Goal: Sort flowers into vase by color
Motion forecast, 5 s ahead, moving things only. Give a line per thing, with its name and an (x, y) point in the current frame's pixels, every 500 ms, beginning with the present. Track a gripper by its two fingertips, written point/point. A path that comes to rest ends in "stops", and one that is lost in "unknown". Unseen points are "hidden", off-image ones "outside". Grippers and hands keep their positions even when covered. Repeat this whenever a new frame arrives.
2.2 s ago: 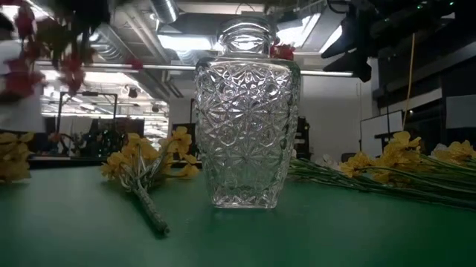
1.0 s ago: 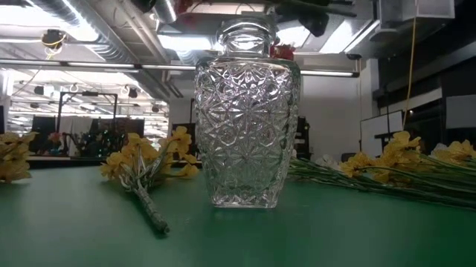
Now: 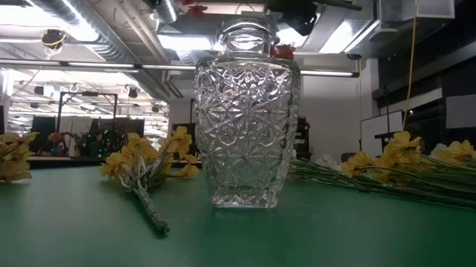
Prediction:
red flower bunch: (238, 1) (241, 1) (247, 2) (252, 3) (259, 5) (264, 11) (250, 8) (252, 6) (254, 10) (247, 13) (237, 17)
robot's right gripper: outside outside/(261, 8) outside/(261, 10) outside outside (257, 0)/(257, 0) (248, 9)/(248, 9) outside (238, 19)/(238, 19) (243, 30)/(243, 30) (237, 44)/(237, 44)

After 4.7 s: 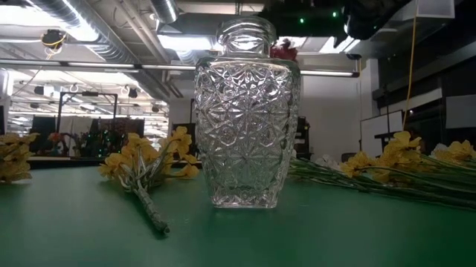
red flower bunch: (239, 10) (235, 21) (233, 37) (231, 39) (232, 40) (233, 46) (234, 52) (236, 59) (239, 79) (242, 89) (242, 89)
robot's right gripper: (235, 15)/(235, 15) (240, 56)/(240, 56) (240, 86)/(240, 86) (240, 77)/(240, 77) (241, 75)/(241, 75) (242, 74)/(242, 74) (244, 81)/(244, 81) (243, 93)/(243, 93) (248, 106)/(248, 106) (252, 116)/(252, 116) (255, 120)/(256, 120)

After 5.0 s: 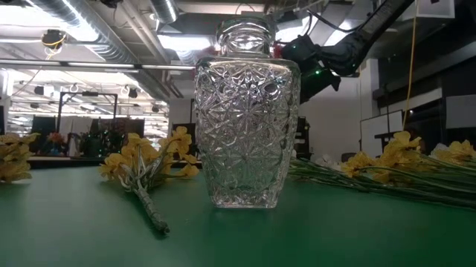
red flower bunch: (242, 89) (242, 88) (246, 90) (251, 91) stops
robot's left gripper: outside outside outside outside outside outside outside outside outside outside (110, 13)/outside
robot's right gripper: (255, 120)/(256, 120) (256, 121)/(257, 121) (257, 120)/(263, 120) (263, 117)/(268, 116) (279, 101)/(283, 102) (319, 84)/(322, 92) (391, 51)/(388, 70) (382, 43)/(384, 65) (393, 113)/(399, 126) (399, 121)/(403, 131) (402, 150)/(408, 156)

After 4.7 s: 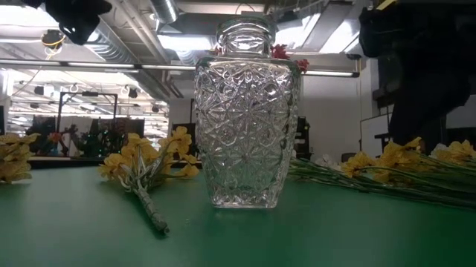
white flower bunch: (346, 178) (346, 178) (346, 178) (344, 178) (338, 175) (327, 145) (320, 67) (301, 6) (288, 6) (275, 6) (262, 6)
robot's left gripper: (109, 6)/outside (110, 12)/outside (114, 15)/outside (114, 15)/outside (114, 16)/outside (114, 16)/outside (114, 16)/outside (115, 16)/outside (117, 17)/outside (121, 19)/(112, 3) (125, 22)/(119, 8)
robot's right gripper: (399, 123)/(405, 133) (417, 173)/(422, 176) (403, 169)/(410, 173) (393, 190)/(402, 190) (392, 180)/(393, 180) (382, 132)/(382, 132) (370, 53)/(370, 53) outside outside outside outside

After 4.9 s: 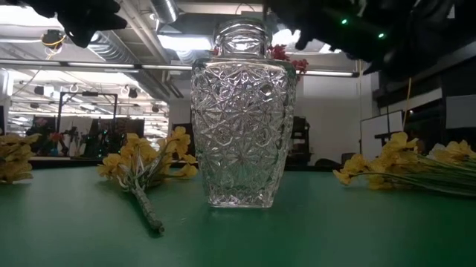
white flower bunch: (264, 6) (254, 9) (245, 11) (240, 22) (237, 33) (236, 43) (242, 45) stops
robot's right gripper: outside (251, 7)/(251, 7) (246, 28)/(246, 28) (241, 48)/(241, 48) (244, 67)/(244, 67) (248, 73)/(249, 77) (250, 72)/(250, 80) (283, 66)/(282, 77) (397, 71)/(399, 87) outside outside

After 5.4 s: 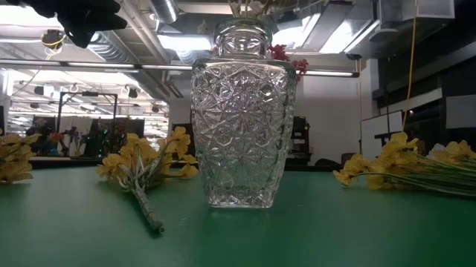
white flower bunch: (457, 162) (457, 162) (454, 142) (447, 94) (431, 41) (413, 4) hidden hidden hidden hidden (290, 14)
yellow flower bunch: (409, 168) (409, 168) (409, 166) (409, 160) (404, 160) (397, 167) stops

